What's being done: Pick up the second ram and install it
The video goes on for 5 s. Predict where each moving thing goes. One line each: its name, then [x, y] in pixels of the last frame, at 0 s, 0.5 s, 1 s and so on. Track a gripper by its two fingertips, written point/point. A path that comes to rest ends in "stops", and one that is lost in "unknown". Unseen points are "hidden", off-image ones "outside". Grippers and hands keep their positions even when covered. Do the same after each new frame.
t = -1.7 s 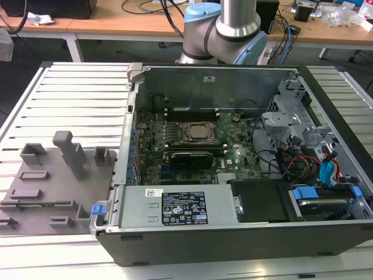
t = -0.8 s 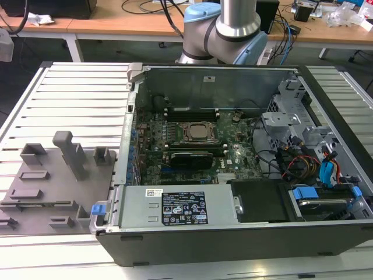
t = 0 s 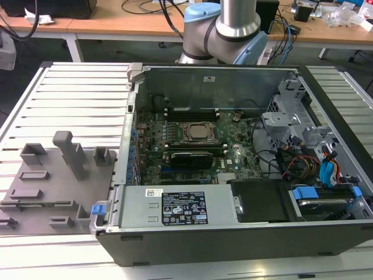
black robot gripper: outside [4, 148]/[0, 162] [4, 149]/[0, 163] [6, 150]/[0, 165] [7, 152]/[0, 167] [9, 154]/[1, 169] [10, 156]/[1, 171] [11, 158]/[3, 173] [13, 159]/[5, 174] [15, 161]/[6, 176] [16, 163]/[8, 178]

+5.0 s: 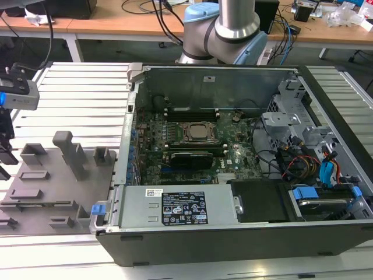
black robot gripper: [16, 163]/[8, 178] [18, 165]/[10, 180] [19, 167]/[11, 182] [21, 168]/[13, 183] [22, 170]/[14, 185] [23, 171]/[16, 185] [24, 172]/[17, 187] [26, 174]/[19, 189] [27, 176]/[21, 190] [28, 177]/[22, 192] [30, 180]/[23, 194]

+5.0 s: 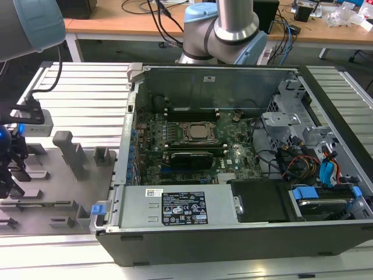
black robot gripper: [30, 180]/[23, 194] [31, 181]/[24, 196] [32, 183]/[25, 197] [33, 184]/[27, 199] [34, 185]/[27, 200] [34, 187]/[28, 201] [38, 191]/[32, 206] [42, 196]/[36, 211] [42, 199]/[38, 211] [42, 200]/[39, 210] [42, 202]/[40, 208]

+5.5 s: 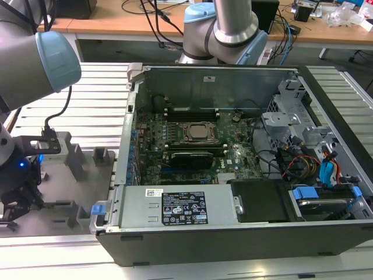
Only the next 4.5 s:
green RAM stick: [37, 205] [37, 205] [37, 205] [37, 205] [36, 203] [35, 202] [33, 200] [32, 199] [30, 197] [30, 196]
black robot gripper: [42, 204]/[41, 207] [42, 203]/[41, 207] [42, 203]/[40, 206] [41, 202]/[40, 206] [40, 201]/[39, 205] [38, 200]/[37, 204] [36, 198]/[35, 202] [34, 196]/[33, 200] [33, 195]/[32, 199] [32, 194]/[31, 198]

